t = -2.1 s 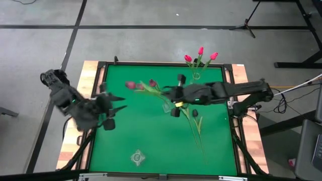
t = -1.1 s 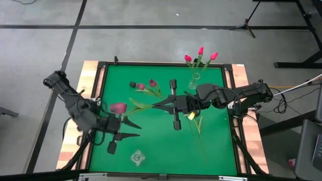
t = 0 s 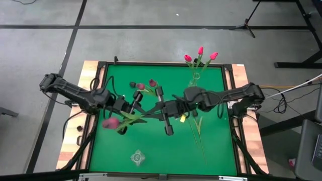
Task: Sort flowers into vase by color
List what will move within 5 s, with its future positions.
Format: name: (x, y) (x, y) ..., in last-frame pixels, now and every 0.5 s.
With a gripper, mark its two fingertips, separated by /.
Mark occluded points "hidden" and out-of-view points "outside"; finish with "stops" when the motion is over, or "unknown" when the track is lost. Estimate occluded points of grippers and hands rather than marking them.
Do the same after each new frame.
maroon tulip: (127, 120) (125, 120) (124, 118) (131, 107) (138, 100) (144, 96) (150, 93) (154, 90) (156, 91) stops
robot's left gripper: (149, 116)/(146, 121) (151, 112)/(149, 117) (152, 111)/(150, 116) (152, 112)/(152, 112) (156, 106)/(156, 106) (168, 104)/(168, 104) (163, 96)/(163, 96) (165, 98)/(165, 98) (167, 96)/(167, 96) (168, 98)/(168, 98) (166, 99)/(167, 101)
robot's right gripper: (141, 116)/(141, 116) (138, 117)/(138, 117) (137, 116)/(137, 116) (140, 117)/(138, 113) (180, 101)/(179, 88) (203, 102)/(202, 89) (205, 109)/(204, 95) stops

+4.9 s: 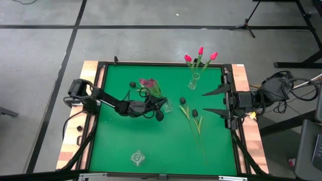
black tulip: (148, 92) (148, 92) (148, 92) (148, 92) (148, 92) (148, 92) (148, 92) (148, 92) (147, 91) (141, 92) (138, 95)
robot's left gripper: (167, 99)/(168, 100) (159, 101)/(161, 104) (142, 98)/(144, 102) (143, 93)/(143, 97) (137, 74)/(139, 77) (137, 82)/(138, 85) (138, 84)/(139, 87) (138, 86)/(138, 89) (137, 87)/(137, 87) (132, 86)/(132, 86) (124, 89)/(124, 89)

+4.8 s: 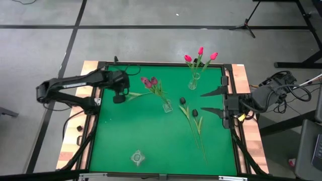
black tulip: (137, 95) (139, 95) (139, 95) (139, 95) (139, 95) (139, 95) (134, 94) (127, 94) (119, 93) (114, 88) (120, 82)
robot's left gripper: (124, 88)/(124, 88) (132, 82)/(133, 82) (130, 76)/(130, 77) (129, 79)/(130, 79) (126, 83)/(129, 88) (132, 91)/(134, 97) (135, 93)/(136, 98) (130, 96)/(130, 96) (117, 94)/(117, 94) (114, 89)/(114, 89) (115, 81)/(115, 81)
robot's right gripper: (201, 108)/(200, 97) (196, 103)/(197, 92) (194, 107)/(193, 96) (193, 106)/(193, 95) (194, 107)/(194, 96) (195, 108)/(194, 97) (195, 109)/(194, 98) (195, 109)/(194, 98) (194, 98)/(195, 87) (192, 88)/(195, 77) (188, 97)/(189, 85)

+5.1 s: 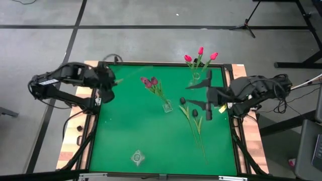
maroon tulip: (156, 93) (159, 101) (145, 75) (148, 85) (152, 91) (153, 121) (156, 147) stops
black tulip: (121, 80) (132, 98) (127, 72) (135, 81) (140, 82) (144, 83) (142, 90) (140, 100) (140, 103) (141, 101) (142, 100)
robot's left gripper: (117, 84)/(117, 85) (125, 100)/(125, 100) (120, 74)/(120, 75) (126, 83)/(126, 83) (135, 86)/(135, 86) (139, 85)/(139, 86) (138, 94)/(138, 94) (135, 99)/(135, 99) (143, 102)/(143, 103) (145, 101)/(145, 101) (145, 101)/(145, 101)
robot's right gripper: (185, 100)/(186, 89) (171, 110)/(170, 99) (171, 112)/(170, 101) (171, 112)/(170, 101) (172, 112)/(171, 101) (173, 112)/(172, 102) (175, 119)/(173, 109) (181, 134)/(177, 122) (165, 119)/(164, 109) (158, 118)/(158, 108) (157, 115)/(157, 106)

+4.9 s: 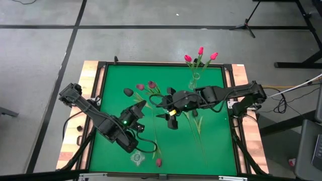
black tulip: (142, 100) (142, 99) (143, 99) (144, 100) (143, 100) (145, 89) (160, 83) (167, 100) (158, 124) (141, 140) (131, 141)
robot's left gripper: (145, 101)/(145, 101) (145, 100)/(145, 100) (145, 99)/(145, 100) (147, 100)/(147, 100) (149, 102)/(148, 102) (148, 105)/(147, 107) (135, 98)/(137, 103) (131, 103)/(130, 107) (122, 99)/(121, 102) (120, 96)/(120, 100) (120, 95)/(120, 99)
robot's right gripper: (157, 116)/(157, 107) (156, 114)/(157, 105) (157, 113)/(157, 108) (157, 110)/(157, 110) (156, 109)/(156, 109) (157, 95)/(157, 95) (173, 79)/(173, 79) (172, 105)/(172, 105) (160, 132)/(160, 132) (143, 146)/(143, 146) (135, 148)/(135, 148)

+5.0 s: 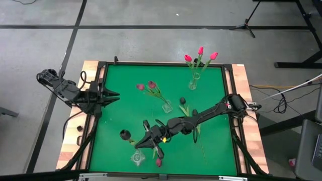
black tulip: (131, 141) (131, 146) (132, 151) (133, 145) (134, 140) stops
robot's right gripper: (135, 148)/(135, 148) (134, 150)/(134, 150) (135, 154)/(134, 150) (150, 149)/(147, 140) (158, 144)/(154, 137) (159, 144)/(153, 139) (159, 144)/(155, 141) (156, 141)/(156, 140) (155, 142)/(155, 142) (156, 143)/(153, 140) (158, 147)/(152, 142)

